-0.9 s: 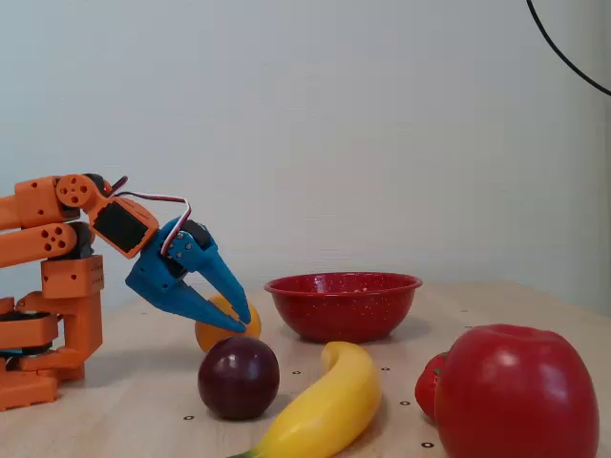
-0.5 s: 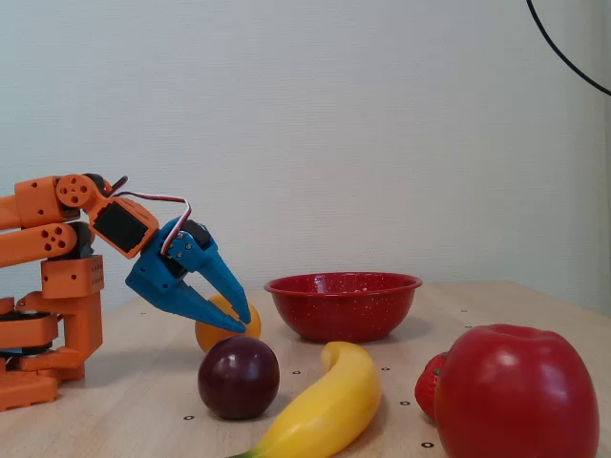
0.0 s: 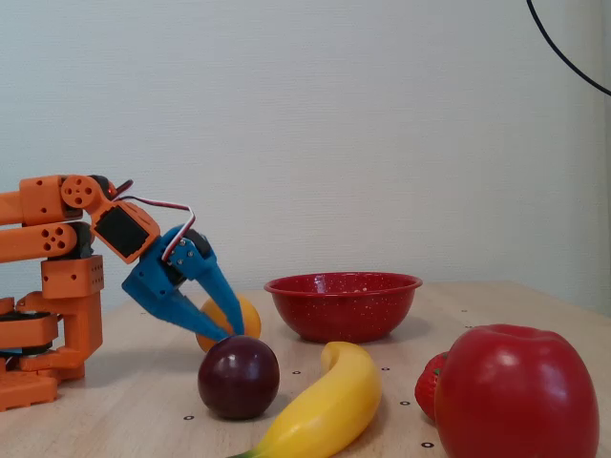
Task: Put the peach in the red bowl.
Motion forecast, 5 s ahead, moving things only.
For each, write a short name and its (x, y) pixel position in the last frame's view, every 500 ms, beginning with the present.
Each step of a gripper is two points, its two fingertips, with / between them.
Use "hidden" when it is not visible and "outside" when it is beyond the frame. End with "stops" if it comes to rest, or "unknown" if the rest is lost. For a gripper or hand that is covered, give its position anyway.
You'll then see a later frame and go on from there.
blue robot gripper: (233, 340)/(242, 333) (230, 297)/(238, 289) (241, 228)/(248, 220) (239, 224)/(247, 218) (218, 251)/(272, 245) (199, 276)/(289, 270) (183, 289)/(272, 287) (187, 320)/(275, 323) (196, 337)/(284, 344) (195, 340)/(273, 350) (195, 339)/(268, 350)

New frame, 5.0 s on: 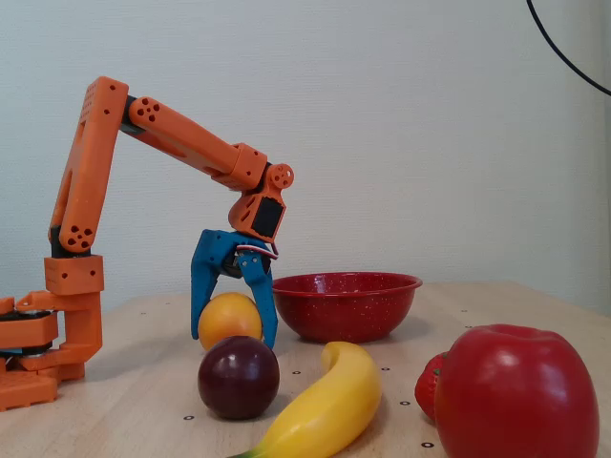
yellow-orange peach: (230, 323) (203, 296) (261, 266) (318, 237) (333, 271) (330, 304) stops
blue robot gripper: (195, 339)/(268, 350) (168, 305)/(241, 322) (232, 285)/(296, 278) (296, 265)/(351, 235) (302, 282)/(367, 250) (300, 284)/(369, 254) (303, 218)/(341, 193) (257, 204)/(265, 196) (224, 267)/(230, 258) (244, 318)/(249, 308) (262, 309)/(265, 299)

